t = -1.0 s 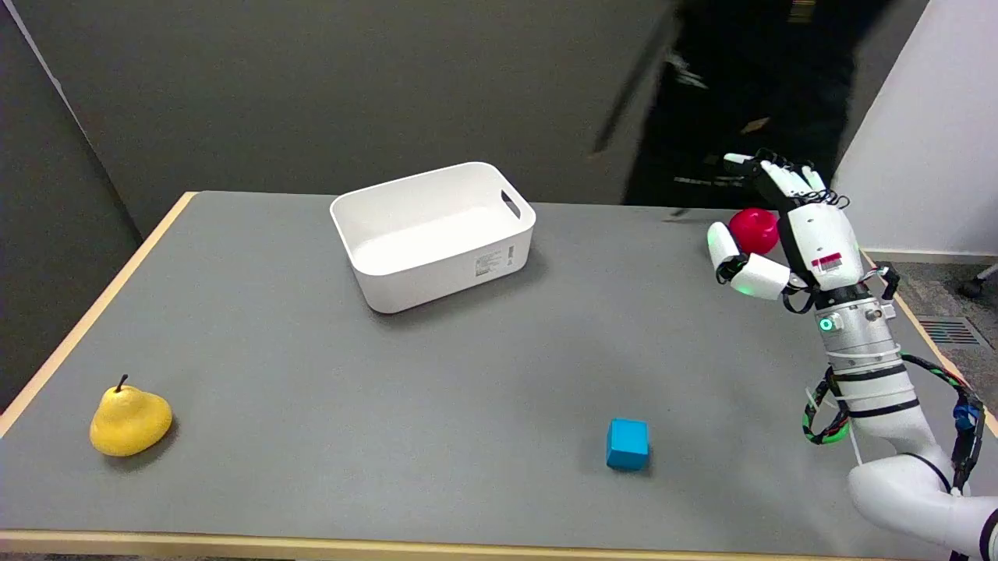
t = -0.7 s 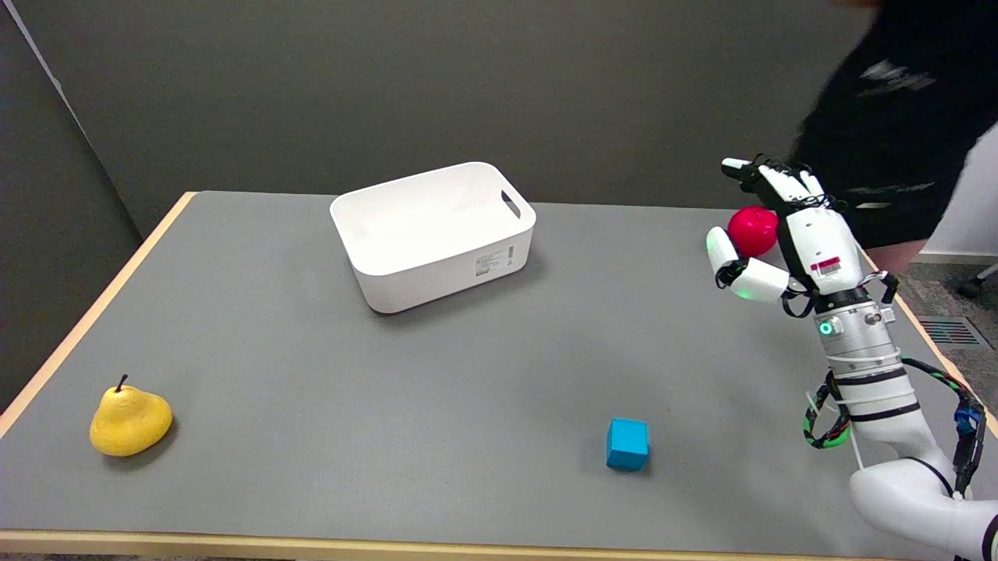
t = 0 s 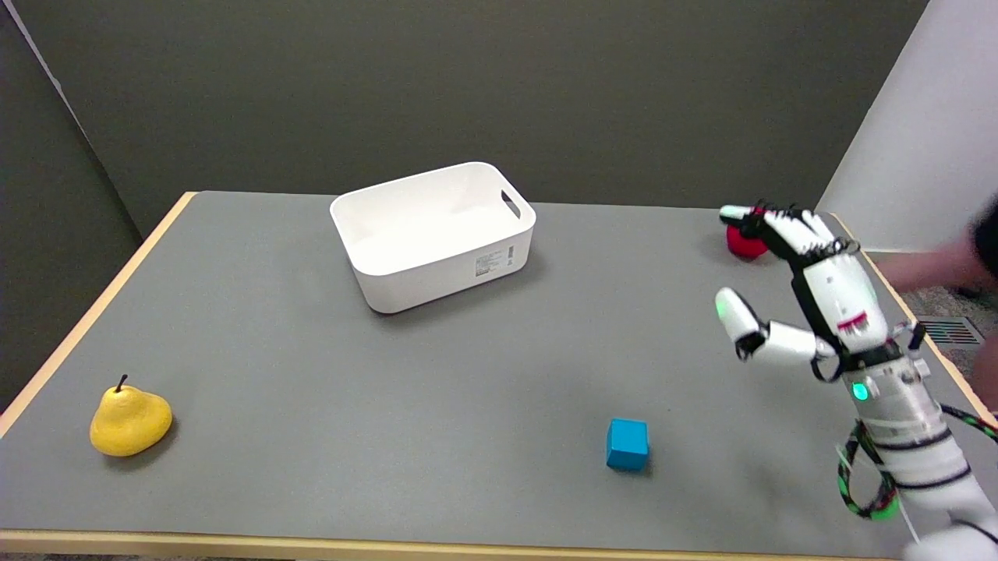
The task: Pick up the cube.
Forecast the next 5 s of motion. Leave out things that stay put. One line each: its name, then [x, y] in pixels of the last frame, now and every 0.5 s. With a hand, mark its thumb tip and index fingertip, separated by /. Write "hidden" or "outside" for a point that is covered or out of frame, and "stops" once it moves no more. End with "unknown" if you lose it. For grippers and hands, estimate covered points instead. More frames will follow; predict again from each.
white five-fingered robot hand: [724, 291]/[722, 212] [699, 419]/[685, 326] [675, 506]/[652, 402] [667, 528]/[643, 422] [662, 502]/[642, 405] [651, 470]/[636, 384] [641, 465]/[627, 381] [633, 466]/[621, 386] [629, 467]/[616, 391] [623, 465]/[614, 402] [616, 460]/[617, 411]

